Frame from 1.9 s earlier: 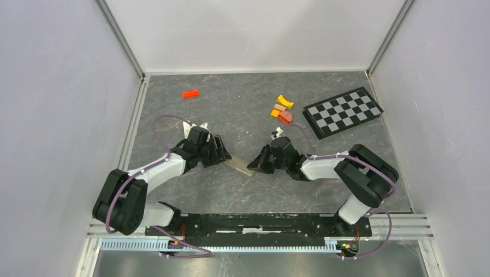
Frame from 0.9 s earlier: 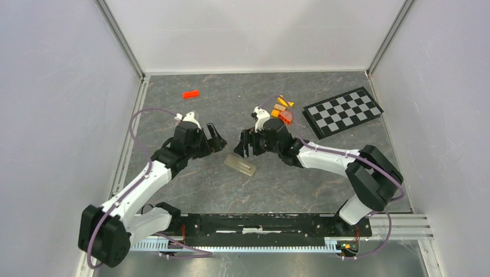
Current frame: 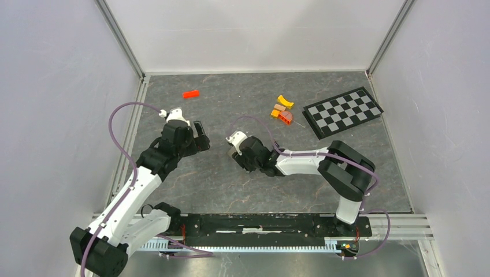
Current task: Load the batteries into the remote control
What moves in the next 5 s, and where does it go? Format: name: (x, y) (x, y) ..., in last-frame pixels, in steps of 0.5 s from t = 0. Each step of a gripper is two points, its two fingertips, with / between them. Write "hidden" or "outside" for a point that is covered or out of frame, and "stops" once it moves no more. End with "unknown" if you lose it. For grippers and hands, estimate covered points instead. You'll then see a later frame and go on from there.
beige remote control: (243, 158) hidden hidden (303, 150) stops
white remote control: hidden hidden hidden (189, 138) (207, 137) (237, 135) (259, 132) (263, 133) (267, 139) (271, 141) (275, 143)
white battery cover: hidden hidden hidden hidden hidden hidden (259, 132) (263, 133) (267, 139) (271, 141) (275, 141)
robot's left gripper: (187, 146)/(207, 140) (188, 143)/(209, 137) (183, 138)/(204, 131) (181, 137)/(198, 132) (191, 142)/(195, 141) (230, 137)/(234, 136) (260, 140)/(261, 138) (263, 141)/(264, 139) (251, 136)/(262, 136) (243, 127)/(254, 144) (265, 140)/(268, 161)
robot's right gripper: (244, 163)/(250, 156) (282, 140)/(292, 138) (299, 154)/(309, 153) (295, 150)/(313, 148) (296, 149)/(312, 147) (274, 144)/(290, 140) (266, 122)/(272, 124) (260, 122)/(261, 123) (267, 129)/(269, 131) (277, 129)/(280, 134) (275, 136)/(277, 141)

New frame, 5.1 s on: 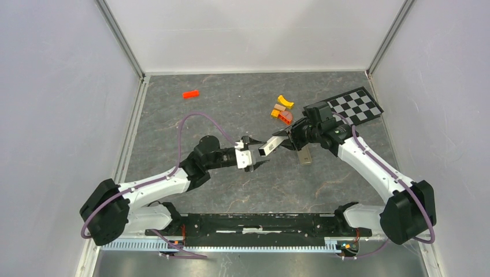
white remote control: (276, 143) (267, 141) (259, 137) (256, 136) (254, 136) (255, 137) (255, 136) (256, 137) (256, 138) (254, 135) (251, 133)
white battery cover: (276, 142) (267, 141) (259, 137) (258, 136) (257, 135) (257, 137) (257, 136) (258, 137) (259, 138) (255, 135) (252, 132)
robot's left gripper: (267, 143)/(270, 160) (268, 143)/(270, 150) (256, 133)/(259, 140) (246, 125)/(247, 132) (244, 131)/(244, 139) (244, 133)/(244, 141) (244, 130)/(244, 138) (243, 130)/(243, 138) (243, 131)/(244, 138) (240, 128)/(240, 135) (238, 127)/(239, 134)
robot's right gripper: (275, 136)/(277, 141) (275, 136)/(277, 142) (280, 133)/(291, 143) (275, 128)/(282, 128) (272, 132)/(271, 133) (271, 132)/(270, 133) (270, 133)/(269, 133) (271, 134)/(269, 134) (272, 135)/(271, 135) (277, 134)/(276, 135) (278, 134)/(278, 135)

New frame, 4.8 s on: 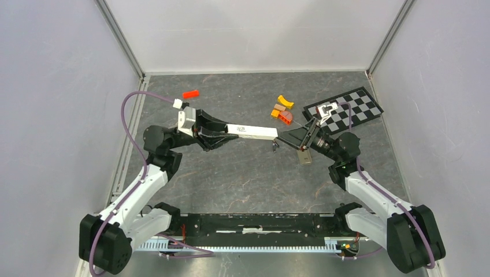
white remote control: (251, 132) (251, 134) (251, 134) (251, 134) (250, 134) (246, 137) (233, 145) (235, 150) (241, 154) (247, 160) (247, 152)
white battery cover: (252, 132) (253, 133) (253, 133) (253, 133) (252, 134) (254, 135) (270, 150) (280, 166) stops
robot's left gripper: (237, 126)/(238, 134) (238, 128)/(239, 135) (238, 128)/(239, 135) (239, 128)/(240, 135) (238, 128)/(239, 135) (235, 130)/(237, 136) (223, 141)/(227, 146) (227, 144)/(230, 149) (235, 150)/(235, 157) stops
robot's right gripper: (277, 133)/(277, 135) (280, 131)/(282, 132) (277, 131)/(280, 133) (272, 132)/(273, 133) (272, 133)/(272, 133) (274, 136)/(274, 136) (286, 148)/(286, 148) (296, 171)/(300, 172) (282, 158)/(292, 147) (262, 166)/(264, 141) (248, 173)/(248, 154)

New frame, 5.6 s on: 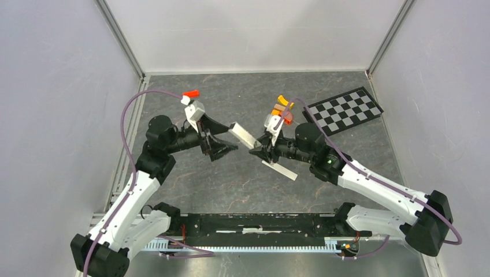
white remote control: (246, 138) (240, 132) (234, 126) (232, 130) (233, 143) (233, 148) (233, 148) (232, 145) (231, 142) (232, 140) (235, 137)
robot's left gripper: (230, 129)/(237, 144) (224, 118)/(233, 116) (231, 120)/(235, 117) (233, 125)/(236, 124) (237, 134)/(239, 135) (236, 141)/(237, 143) (236, 139)/(237, 141) (236, 139)/(237, 140) (233, 135)/(235, 136) (232, 134)/(235, 133) (236, 127)/(237, 127)
robot's right gripper: (250, 149)/(252, 143) (242, 136)/(247, 132) (234, 136)/(239, 132) (229, 142)/(243, 132) (265, 134)/(275, 131) (276, 150)/(280, 149) (272, 150)/(277, 149) (274, 147)/(277, 146) (273, 144)/(273, 144) (266, 138)/(266, 138) (245, 135)/(245, 135)

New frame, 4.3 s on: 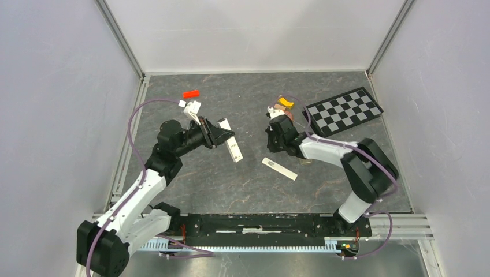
white remote control: (230, 141) (234, 138) (237, 135) (237, 135) (238, 135) (237, 129) (236, 124) (235, 122) (236, 123) stops
small black battery: hidden hidden (243, 143) (243, 143) (243, 142) (243, 138) (243, 133) (242, 131) hidden hidden hidden
robot's left gripper: (231, 132)/(234, 132) (235, 129)/(237, 128) (238, 128)/(239, 127) (239, 127)/(240, 126) (239, 127)/(241, 125) (239, 124)/(240, 123) (237, 114)/(237, 113) stops
robot's right gripper: (270, 145)/(270, 145) (252, 131)/(252, 131) (242, 138)/(242, 138) (242, 139)/(242, 139) (242, 142)/(244, 140) (243, 144)/(255, 136) (252, 136)/(263, 138) (240, 131)/(248, 135) (235, 126)/(241, 132) stops

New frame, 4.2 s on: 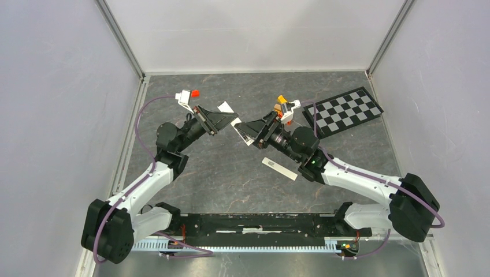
white remote control: (237, 124) (236, 126) (236, 128) (236, 130) (236, 132) (231, 140) (230, 142) stops
small black battery: hidden hidden hidden hidden (240, 143) (236, 150) (235, 153) stops
robot's left gripper: (237, 114)/(237, 113) (236, 113)/(237, 113) (236, 114)/(237, 113) (237, 116)/(238, 115) (237, 121)/(238, 120) (230, 132)/(232, 131) (229, 134)/(232, 133) stops
robot's right gripper: (236, 125)/(239, 131) (236, 128)/(238, 131) (237, 128)/(239, 131) (242, 131)/(244, 132) (251, 132)/(256, 133) (268, 138)/(283, 133) (277, 135)/(281, 134) (272, 137)/(275, 136) (267, 142)/(270, 140) (269, 147)/(272, 145) (273, 151)/(277, 149)

